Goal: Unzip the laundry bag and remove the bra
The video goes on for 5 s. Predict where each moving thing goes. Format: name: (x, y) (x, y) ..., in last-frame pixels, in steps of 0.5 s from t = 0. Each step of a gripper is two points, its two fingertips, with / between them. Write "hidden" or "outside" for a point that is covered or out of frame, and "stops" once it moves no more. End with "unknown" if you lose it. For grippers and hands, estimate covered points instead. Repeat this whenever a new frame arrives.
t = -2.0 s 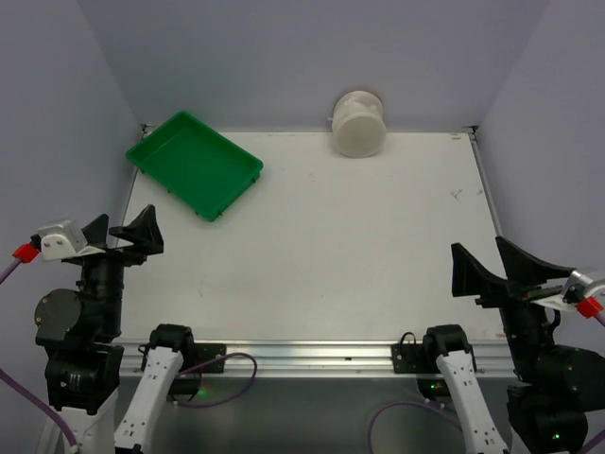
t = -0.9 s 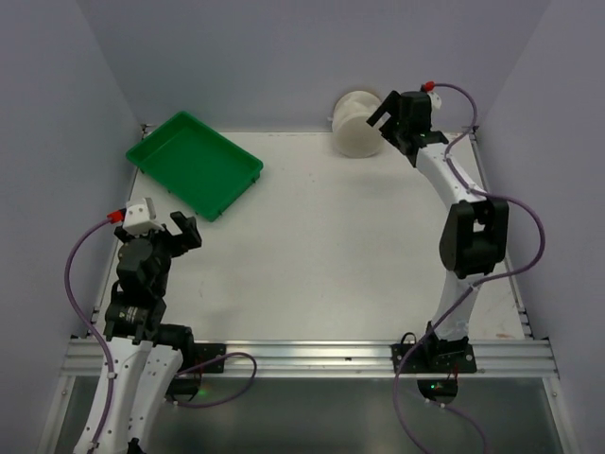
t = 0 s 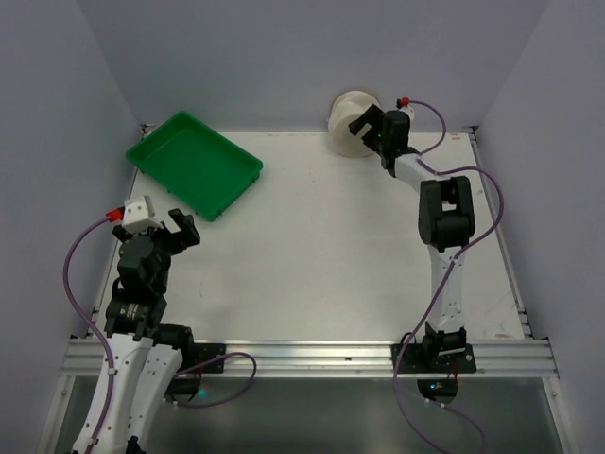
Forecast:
white mesh laundry bag: (355, 124) (356, 124) (356, 124) (351, 128) (352, 143) (355, 164) (354, 215) (338, 253) (338, 253) (352, 208) (328, 234)
robot's left gripper: (154, 225)/(190, 215) (155, 225)/(190, 215) (158, 224)/(193, 215) (160, 223)/(195, 216) (160, 223)/(195, 216) (161, 223)/(196, 216) (163, 222)/(198, 216) (164, 222)/(199, 216) stops
robot's right gripper: (351, 125)/(371, 140) (357, 112)/(380, 119) (357, 100)/(378, 102) (345, 124)/(359, 128) (342, 139)/(345, 139) (346, 161)/(346, 161) (325, 237)/(328, 235) (320, 245)/(350, 231) (358, 254)/(370, 254) (381, 207)/(382, 207) (341, 231)/(341, 230)

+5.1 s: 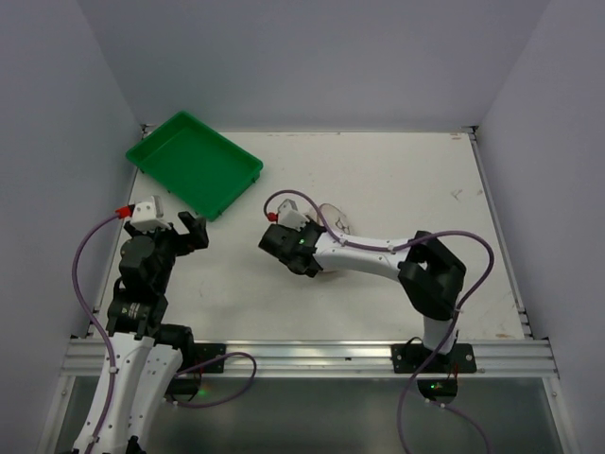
white mesh laundry bag: (324, 238) (291, 264) (295, 262) (307, 246) (303, 254) (297, 259) stops
robot's left gripper: (169, 223)/(203, 218) (217, 242)/(239, 236) (260, 263)/(279, 256) (280, 256)/(281, 255) (287, 278)/(292, 275) (266, 281)/(280, 270) (250, 268)/(266, 257) (259, 213)/(282, 213) (265, 231)/(283, 236) (273, 232)/(290, 238) (280, 233)/(294, 239)
robot's right gripper: (333, 233)/(334, 233) (308, 242)/(309, 241) (317, 243)/(318, 242) (324, 234)/(325, 233) (299, 263)/(300, 262) (286, 275)/(289, 273) (271, 272)/(288, 256) (319, 262)/(342, 258) (323, 244)/(342, 244) (310, 225)/(327, 227) (306, 223)/(322, 226)

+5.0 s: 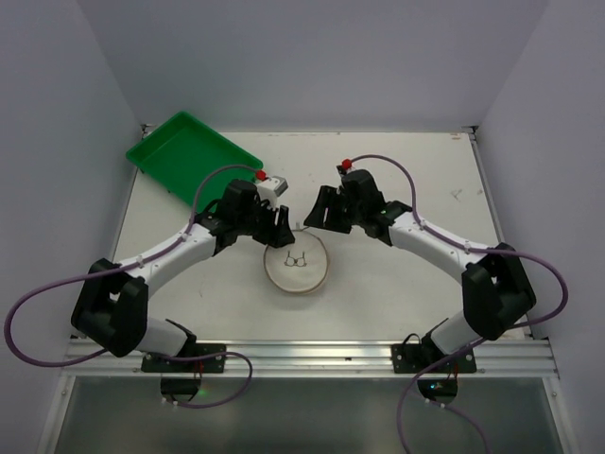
white mesh laundry bag: (297, 261) (297, 261) (297, 261) (297, 261) (297, 261) (298, 263) (309, 255) (304, 253) (305, 255) (299, 253) (305, 254)
robot's left gripper: (280, 233)/(294, 239) (274, 211)/(295, 216) (296, 207)/(315, 213) (308, 213)/(320, 218) (304, 221)/(313, 226) (306, 226)/(307, 226) (284, 217)/(284, 217) (292, 213)/(292, 213) (300, 214)/(300, 214) (287, 212)/(287, 212) (283, 209)/(283, 209)
robot's right gripper: (306, 222)/(322, 226) (321, 245)/(336, 245) (317, 256)/(329, 254) (317, 256)/(328, 255) (317, 258)/(329, 257) (321, 257)/(324, 256) (336, 252)/(337, 252) (326, 255)/(349, 249) (303, 225)/(318, 211) (320, 238)/(321, 238) (329, 261)/(344, 254)

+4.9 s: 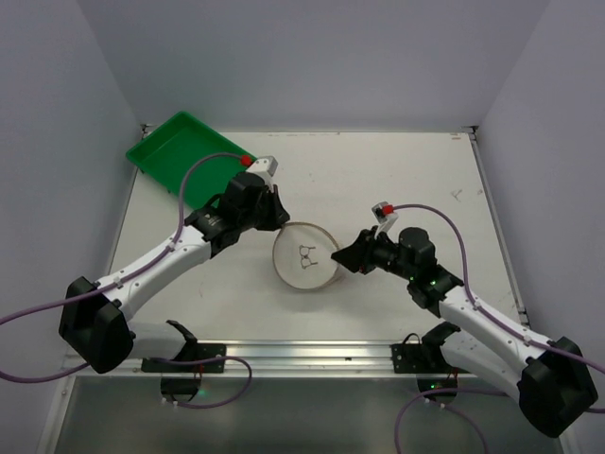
white mesh laundry bag: (308, 256) (292, 245) (286, 246) (281, 248) (284, 250) (307, 247) (289, 243) (291, 244) (295, 246) (321, 259) (325, 263)
robot's left gripper: (287, 215)/(287, 215) (301, 205)/(301, 205) (301, 205)/(301, 205) (299, 209)/(299, 209) (296, 207)/(296, 207) (268, 213)/(268, 213) (280, 200)/(280, 200) (296, 203)/(296, 203) (290, 203)/(290, 203) (281, 230)/(281, 230) (256, 216)/(274, 209)
robot's right gripper: (332, 255)/(338, 253) (316, 232)/(338, 217) (286, 242)/(305, 227) (293, 235)/(314, 224) (289, 227)/(295, 224) (329, 234)/(330, 233) (311, 233)/(334, 217) (290, 230)/(307, 211) (302, 228)/(302, 227) (340, 249)/(341, 249) (337, 247)/(348, 247)

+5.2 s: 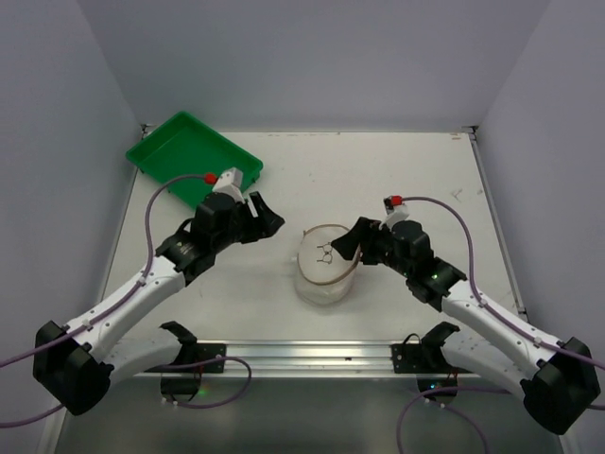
white mesh laundry bag: (326, 265) (326, 265) (326, 265) (326, 265) (323, 265) (313, 264) (307, 263) (308, 264) (312, 266) stops
robot's left gripper: (263, 225)/(283, 221) (333, 239)/(357, 247) (348, 236)/(366, 243) (350, 242)/(354, 243) (332, 226)/(332, 226) (260, 232)/(265, 232) (265, 226)/(288, 228) (309, 233)/(324, 237) (310, 268)/(323, 273) (301, 289)/(312, 294) (334, 231)/(351, 237)
robot's right gripper: (333, 242)/(354, 244) (374, 229)/(400, 241) (377, 245)/(402, 258) (374, 248)/(399, 260) (369, 245)/(392, 254) (362, 246)/(383, 252) (346, 241)/(369, 245) (350, 255)/(363, 259) (361, 268)/(362, 268) (358, 270)/(358, 270) (359, 261)/(359, 261)

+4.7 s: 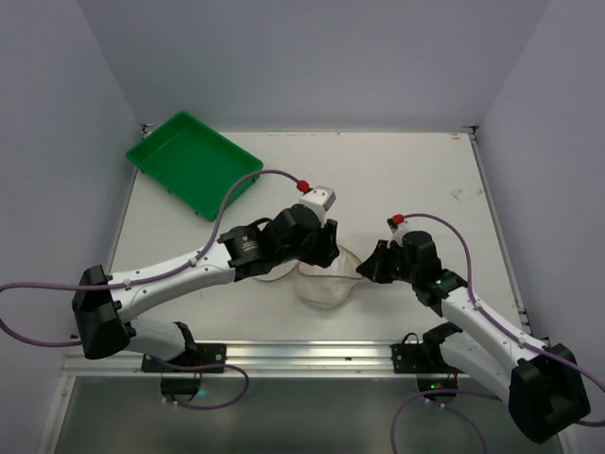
white bra: (327, 270) (327, 270) (328, 271) (333, 255) (334, 242) (331, 249) (345, 261) (351, 265) (349, 264) (345, 237) (313, 189)
robot's left gripper: (321, 246)/(337, 253) (334, 254)/(347, 259) (334, 264)/(345, 268) (342, 268)/(342, 268) (324, 227)/(324, 227) (322, 243)/(327, 243) (321, 249)/(343, 253) (339, 258)/(360, 265) (347, 267)/(349, 268) (341, 240)/(341, 240) (295, 133)/(295, 133)

